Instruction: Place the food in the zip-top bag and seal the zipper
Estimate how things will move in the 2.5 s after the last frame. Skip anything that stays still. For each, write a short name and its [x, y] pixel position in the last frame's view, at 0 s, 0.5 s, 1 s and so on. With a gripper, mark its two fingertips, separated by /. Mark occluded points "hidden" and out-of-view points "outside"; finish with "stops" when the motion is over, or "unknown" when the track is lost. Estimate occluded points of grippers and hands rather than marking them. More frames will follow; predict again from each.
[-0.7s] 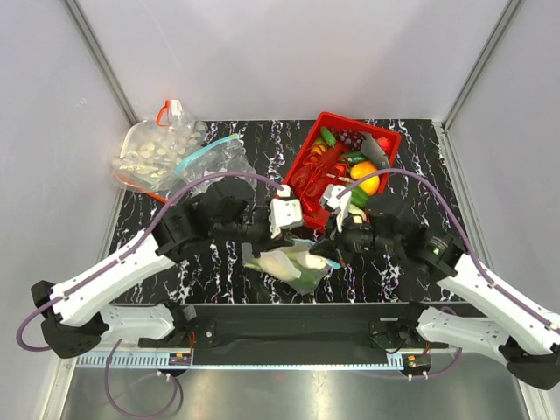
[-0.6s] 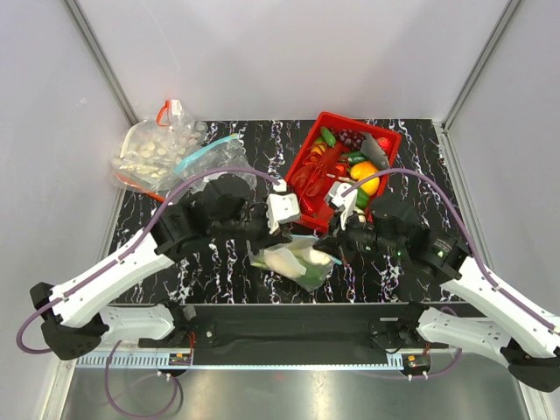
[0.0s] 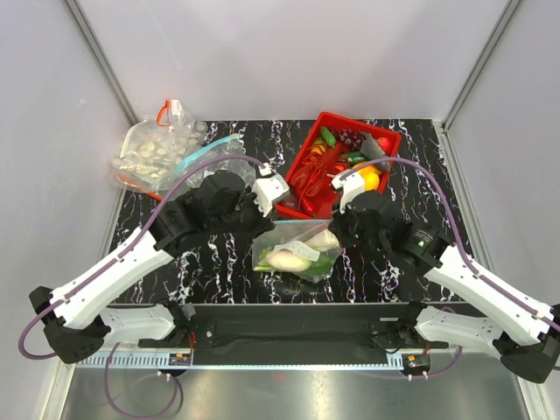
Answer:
zip-top bag with white and green vegetables: [296, 249] [305, 236] [313, 232] [318, 241] stops
robot's left gripper: [273, 224]/[273, 224] [270, 209]/[270, 209] [262, 172]/[282, 179] [205, 182]/[239, 193] [195, 224]/[226, 235] [194, 224]/[225, 236]
robot's right gripper: [331, 225]/[331, 225] [340, 218]/[340, 218] [343, 198]/[371, 195] [365, 190]/[398, 189] [379, 212]/[412, 215] [379, 220]/[410, 225]

